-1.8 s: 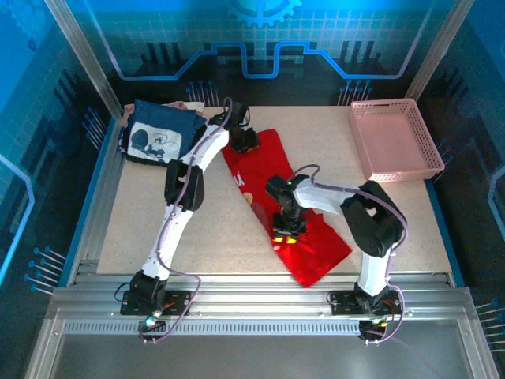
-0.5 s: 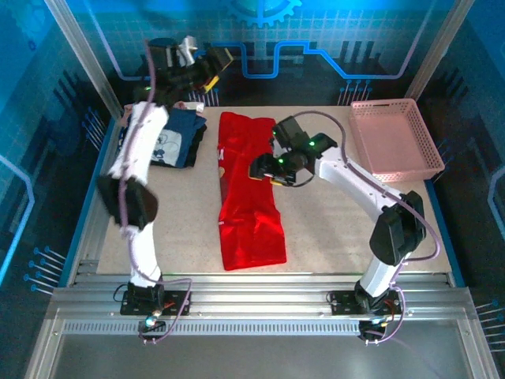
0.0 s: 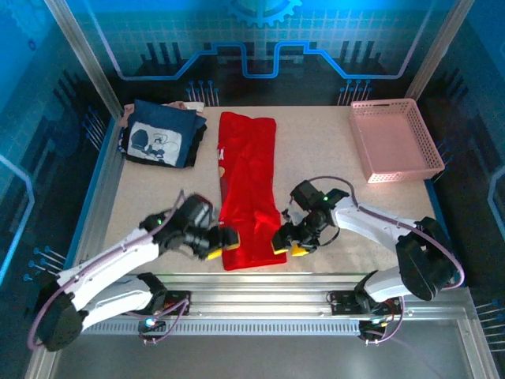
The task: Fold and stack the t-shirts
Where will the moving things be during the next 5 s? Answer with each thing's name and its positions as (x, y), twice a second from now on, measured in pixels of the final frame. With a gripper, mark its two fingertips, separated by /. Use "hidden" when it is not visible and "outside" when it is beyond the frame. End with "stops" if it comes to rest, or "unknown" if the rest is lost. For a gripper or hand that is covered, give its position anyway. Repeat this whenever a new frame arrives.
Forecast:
red t-shirt with bear print: (250, 192) (250, 192) (250, 192) (250, 192) (251, 191) (251, 187) (251, 179) (250, 166) (249, 158) (249, 158) (250, 162)
robot's left gripper: (221, 250)/(237, 243) (220, 269)/(234, 262) (219, 268)/(230, 262) (223, 266)/(227, 265) (239, 256)/(239, 256) (236, 257)/(237, 257) (225, 207)/(225, 207) (218, 167)/(218, 167) (210, 156)/(225, 145) (202, 195)/(214, 182) (224, 208)/(233, 199)
robot's right gripper: (275, 251)/(291, 253) (272, 257)/(286, 259) (276, 257)/(285, 259) (280, 258)/(285, 259) (282, 256)/(282, 256) (286, 259)/(287, 259) (274, 199)/(275, 199) (273, 165)/(273, 165) (269, 148)/(280, 156) (286, 171)/(298, 178) (272, 193)/(284, 199)

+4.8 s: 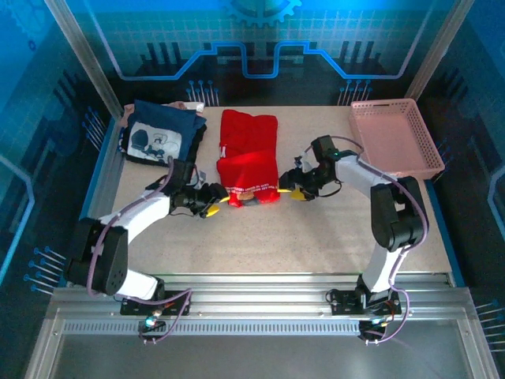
red t-shirt with bear print: (249, 158) (251, 168) (252, 178) (254, 186) (255, 186) (256, 186) (256, 183) (256, 182) (257, 182) (260, 180) (246, 171)
robot's left gripper: (218, 208)/(228, 198) (230, 202)/(235, 196) (226, 197)/(227, 197) (230, 232)/(231, 232) (230, 208)/(231, 207) (236, 173)/(236, 172) (219, 144)/(234, 125) (200, 171)/(219, 155) (217, 184)/(239, 178) (235, 177)/(246, 176) (230, 159)/(231, 160)
robot's right gripper: (278, 190)/(290, 196) (266, 195)/(275, 199) (274, 198)/(274, 198) (279, 234)/(280, 235) (284, 211)/(285, 211) (284, 178)/(284, 178) (296, 134)/(308, 145) (298, 187)/(315, 198) (294, 195)/(311, 202) (294, 192)/(310, 199) (294, 187)/(311, 191)

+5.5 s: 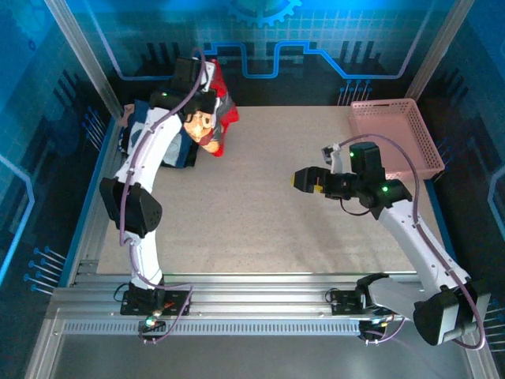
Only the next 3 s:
red t-shirt with bear print: (207, 109) (180, 116) (163, 126) (166, 130) stops
robot's left gripper: (205, 97)/(206, 97) (174, 101)/(175, 102) (92, 129)/(115, 116) (103, 121)/(125, 103) (148, 206)/(174, 197) (159, 184)/(184, 181) (158, 179)/(184, 176)
robot's right gripper: (292, 180)/(310, 185) (288, 173)/(306, 179) (285, 170)/(303, 175) (306, 178)/(326, 182) (339, 205)/(365, 209) (330, 183)/(357, 182) (331, 179)/(358, 178)

